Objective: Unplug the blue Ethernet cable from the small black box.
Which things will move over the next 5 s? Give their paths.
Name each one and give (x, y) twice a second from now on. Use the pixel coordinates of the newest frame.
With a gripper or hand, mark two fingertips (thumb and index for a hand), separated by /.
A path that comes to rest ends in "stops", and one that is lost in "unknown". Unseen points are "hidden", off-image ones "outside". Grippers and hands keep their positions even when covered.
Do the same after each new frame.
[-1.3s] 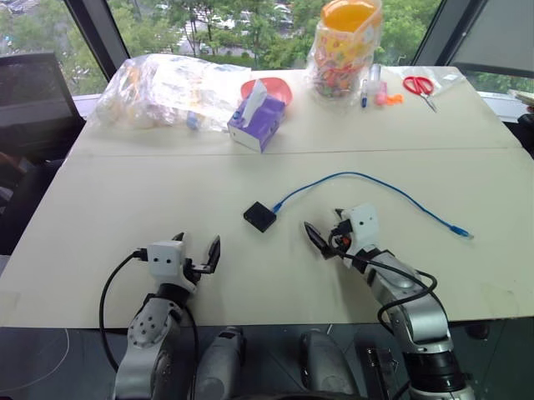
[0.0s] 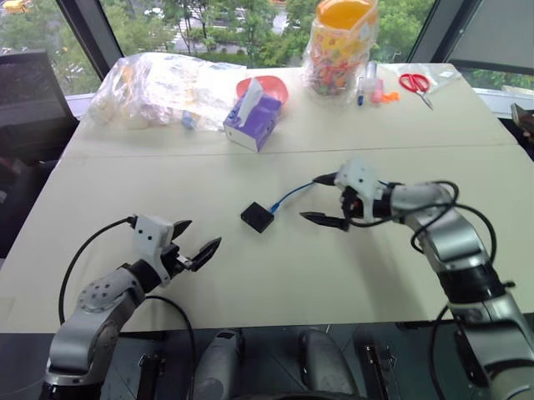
small black box: (258, 217) (254, 217) (250, 217) (245, 199) (242, 172) (244, 170) (244, 166) (240, 172) (232, 182) (236, 189) (238, 192)
blue Ethernet cable: (370, 183) (365, 182) (361, 182) (356, 177) (351, 170) (353, 176) (353, 177) (350, 184) (345, 193) (347, 199) (347, 201)
left gripper: (192, 221)/(221, 238) (182, 208)/(213, 223) (166, 198)/(201, 210) (155, 187)/(193, 197) (186, 175)/(219, 187) (224, 174)/(244, 187) (236, 176)/(246, 183) (234, 183)/(240, 189) (229, 193)/(231, 199) (232, 198)/(234, 206) (233, 201)/(236, 208)
right gripper: (300, 213)/(312, 180) (288, 215)/(286, 184) (280, 219)/(268, 197) (268, 200)/(260, 191) (262, 174)/(260, 168) (267, 171)/(266, 163) (266, 175)/(265, 160) (268, 193)/(267, 167) (269, 214)/(270, 180) (264, 208)/(265, 188) (260, 206)/(262, 193)

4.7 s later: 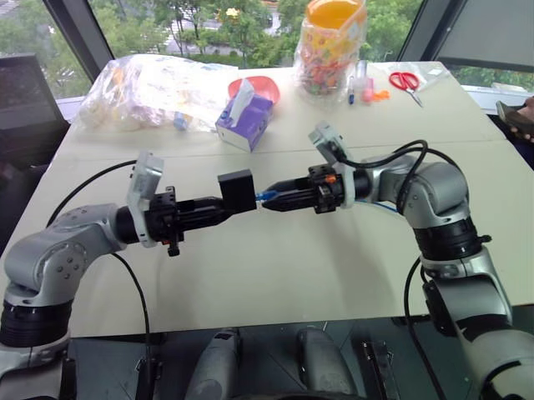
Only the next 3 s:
small black box: (237, 192) (239, 192) (238, 193) (236, 186) (237, 175) (243, 186) (251, 200)
blue Ethernet cable: (347, 201) (347, 201) (347, 202) (347, 199) (349, 194) (342, 194) (337, 193)
left gripper: (233, 201)/(235, 208) (234, 201)/(236, 208) (233, 203)/(235, 211) (231, 194)/(234, 202) (232, 183)/(236, 190) (235, 188)/(244, 198) (236, 191)/(253, 208)
right gripper: (262, 205)/(264, 192) (259, 206)/(260, 193) (259, 204)/(261, 195) (274, 181)/(286, 169) (295, 153)/(317, 136) (293, 180)/(317, 165) (292, 202)/(317, 188)
human hand: (517, 111)/(511, 129) (516, 110)/(510, 128) (509, 114)/(497, 122) (510, 113)/(499, 120) (512, 112)/(501, 120) (512, 112)/(504, 126) (512, 112)/(506, 132)

